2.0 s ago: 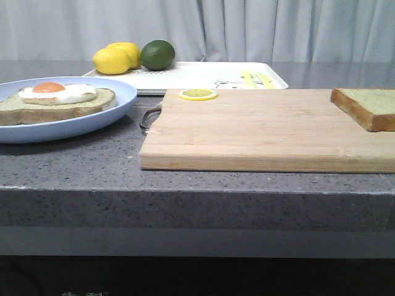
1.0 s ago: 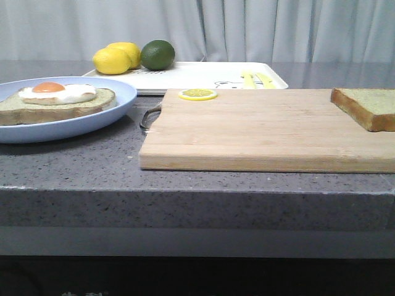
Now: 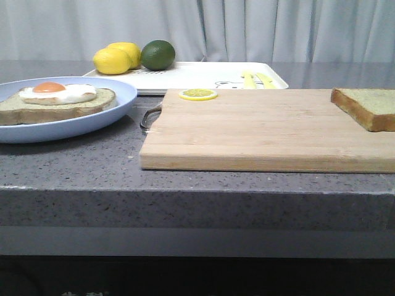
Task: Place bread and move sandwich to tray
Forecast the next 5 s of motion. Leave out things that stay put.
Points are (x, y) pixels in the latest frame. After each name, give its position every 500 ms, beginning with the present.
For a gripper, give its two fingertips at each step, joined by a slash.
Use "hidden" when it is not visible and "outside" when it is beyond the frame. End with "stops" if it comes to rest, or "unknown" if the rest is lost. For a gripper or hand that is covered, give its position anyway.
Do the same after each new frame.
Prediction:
plain bread slice: (388, 109) (388, 109) (388, 109) (388, 109) (388, 109) (388, 109) (388, 109) (385, 109) (383, 101) (337, 23) (236, 14)

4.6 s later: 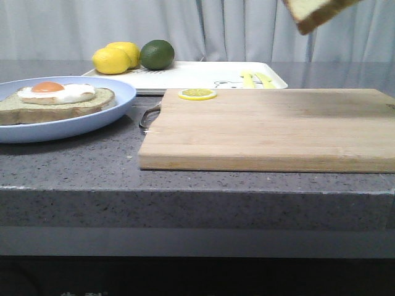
plain bread slice: (325, 2) (212, 18) (99, 33) (34, 48) (43, 64) (49, 78) stops
robot's right gripper: outside outside outside (91, 39)/(94, 47) (89, 33)/(100, 58) (123, 28)/(141, 56) outside outside outside outside outside

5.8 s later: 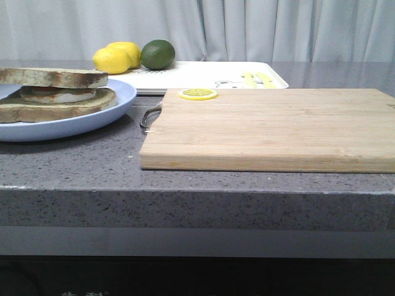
plain bread slice: (52, 78) (96, 43) (137, 12) (143, 40) (149, 52) stops
light blue plate: (43, 108) (94, 70) (143, 38) (147, 62) (150, 72) stops
sandwich base bread slice: (53, 105) (101, 69) (147, 36) (151, 60) (155, 70) stops
fried egg: (58, 92) (105, 56) (150, 25) (154, 53) (156, 64) stops
robot's left gripper: outside (17, 42)/(19, 41) (87, 37)/(88, 36) (94, 63)/(96, 61) (91, 65)/(101, 54) outside outside outside outside outside outside

